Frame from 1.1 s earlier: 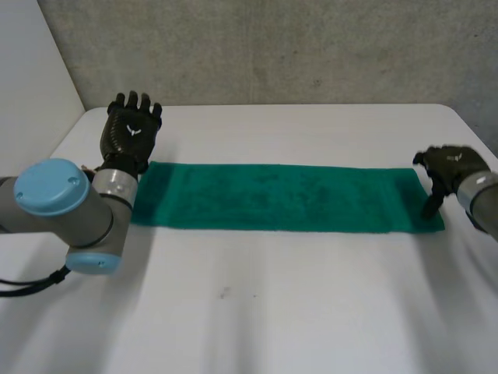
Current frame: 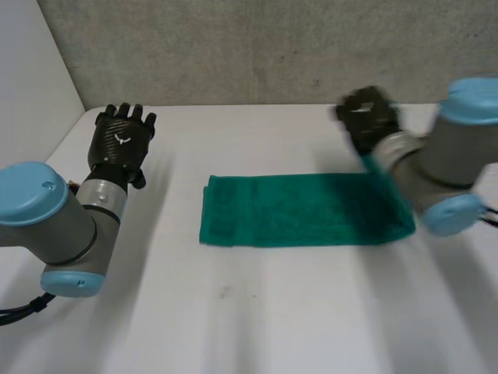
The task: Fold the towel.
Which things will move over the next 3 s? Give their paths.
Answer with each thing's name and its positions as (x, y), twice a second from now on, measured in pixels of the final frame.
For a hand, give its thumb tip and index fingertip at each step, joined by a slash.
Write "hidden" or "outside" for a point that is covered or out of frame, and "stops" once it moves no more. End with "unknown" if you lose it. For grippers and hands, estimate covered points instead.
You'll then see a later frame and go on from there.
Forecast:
green towel: (313, 205) (285, 208) (292, 210) stops
left robot hand: (140, 185)/(152, 115) (181, 173)/(195, 98) (231, 224)/(247, 160) (221, 212)/(232, 143) (213, 206)/(222, 134) (214, 220)/(225, 147) (213, 221)/(224, 148)
right robot hand: (355, 135)/(337, 115) (271, 216)/(240, 163) (382, 226)/(373, 196) (354, 213)/(344, 167) (340, 209)/(330, 156) (376, 234)/(370, 201) (368, 226)/(366, 203)

